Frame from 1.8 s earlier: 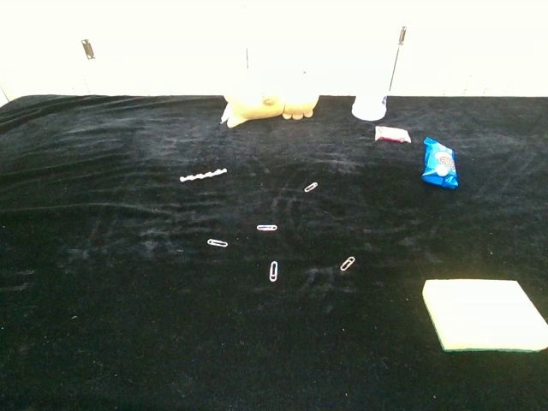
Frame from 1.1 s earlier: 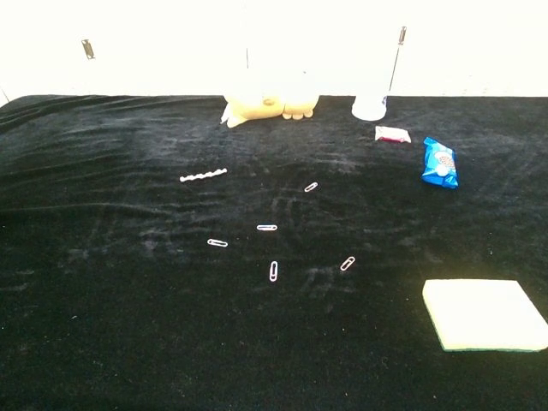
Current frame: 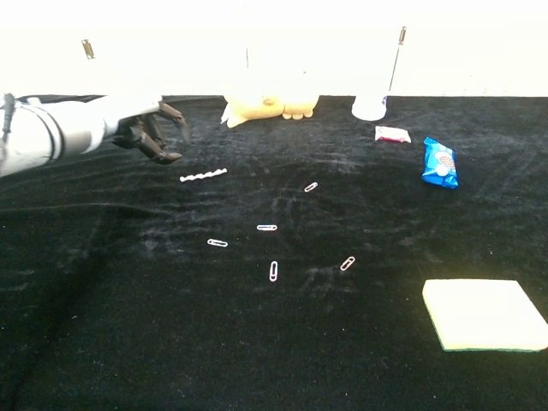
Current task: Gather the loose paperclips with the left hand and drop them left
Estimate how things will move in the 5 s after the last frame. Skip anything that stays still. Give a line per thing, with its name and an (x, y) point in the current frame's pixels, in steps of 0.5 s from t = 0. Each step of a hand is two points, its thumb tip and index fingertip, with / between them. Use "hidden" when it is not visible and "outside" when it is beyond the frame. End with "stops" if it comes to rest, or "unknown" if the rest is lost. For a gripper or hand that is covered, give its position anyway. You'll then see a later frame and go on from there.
silver beaded magnet stick: (204, 176) (204, 176) (204, 176) (204, 176) (204, 177) (203, 177) (202, 178) (201, 179) (201, 179) (196, 158) (188, 128)
black and white robot hand: (181, 156)/(187, 140) (201, 164)/(205, 152) (212, 170)/(215, 161) (215, 177)/(217, 168) (215, 180)/(216, 172) (213, 180)/(213, 175) (209, 182)/(211, 176) (207, 182)/(210, 177) (206, 183)/(209, 177) (203, 160)/(204, 154) (195, 126)/(195, 120)

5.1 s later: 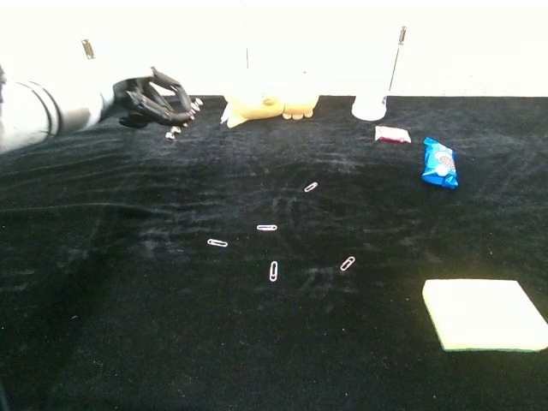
silver beaded magnet stick: (184, 119) (138, 124) (148, 154) (194, 188) (225, 207) (229, 214) (247, 199) (271, 202) (282, 206) (273, 201) (271, 215)
silver paperclip: (218, 243) (218, 243) (218, 243) (218, 243) (218, 243) (214, 236) (231, 219) (254, 221) (263, 224) (253, 221) (250, 235)
silver paperclip: (267, 228) (267, 228) (267, 228) (267, 228) (267, 228) (267, 228) (267, 228) (268, 228) (267, 226) (259, 223) (258, 238)
black and white robot hand: (191, 116)/(189, 110) (141, 118)/(140, 112) (150, 150)/(148, 143) (197, 185)/(196, 178) (229, 203)/(227, 196) (232, 211)/(231, 204) (250, 195)/(250, 188) (276, 198)/(275, 192) (287, 202)/(286, 196) (277, 197)/(276, 190) (274, 211)/(274, 204)

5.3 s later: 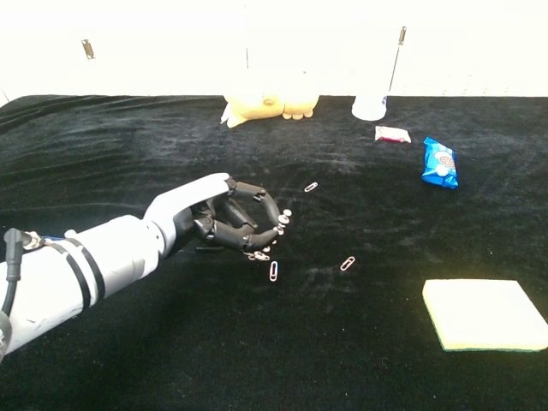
silver beaded magnet stick: (274, 234) (294, 247) (293, 242) (303, 222) (327, 227) (347, 237) (364, 243) (360, 221) (304, 186) (201, 164) (155, 162)
silver paperclip: (253, 253) (273, 267) (271, 260) (282, 242) (304, 245) (324, 255) (339, 260) (336, 240) (282, 206) (184, 184) (140, 182)
silver paperclip: (260, 256) (279, 269) (278, 263) (290, 245) (312, 249) (331, 258) (346, 264) (343, 243) (291, 209) (192, 186) (148, 184)
silver paperclip: (273, 271) (273, 271) (271, 264) (282, 245) (304, 250) (324, 259) (339, 265) (336, 244) (283, 210) (184, 187) (141, 185)
silver paperclip: (348, 264) (348, 264) (348, 264) (348, 264) (348, 264) (347, 263) (347, 263) (343, 243) (289, 208) (190, 186) (146, 184)
black and white robot hand: (277, 231)/(278, 224) (298, 246)/(300, 238) (296, 240)/(296, 232) (307, 219)/(307, 212) (332, 223)/(332, 217) (353, 234)/(353, 227) (370, 241)/(370, 234) (367, 218)/(367, 211) (308, 182)/(308, 175) (204, 161)/(203, 153) (158, 159)/(157, 151)

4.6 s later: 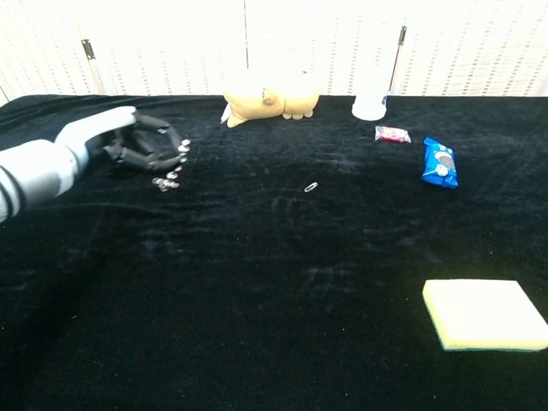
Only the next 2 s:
silver beaded magnet stick: (178, 163) (150, 162) (134, 176) (138, 215) (141, 241)
silver paperclip: (162, 182) (135, 182) (127, 193) (137, 214) (134, 220)
silver paperclip: (170, 184) (143, 184) (132, 195) (140, 215) (140, 218)
silver paperclip: (162, 185) (136, 185) (127, 195) (136, 214) (135, 220)
silver paperclip: (168, 184) (141, 184) (132, 193) (140, 213) (138, 220)
black and white robot hand: (181, 159)/(180, 152) (152, 159)/(151, 151) (133, 165)/(136, 146) (119, 174)/(131, 131) (101, 172)/(118, 119)

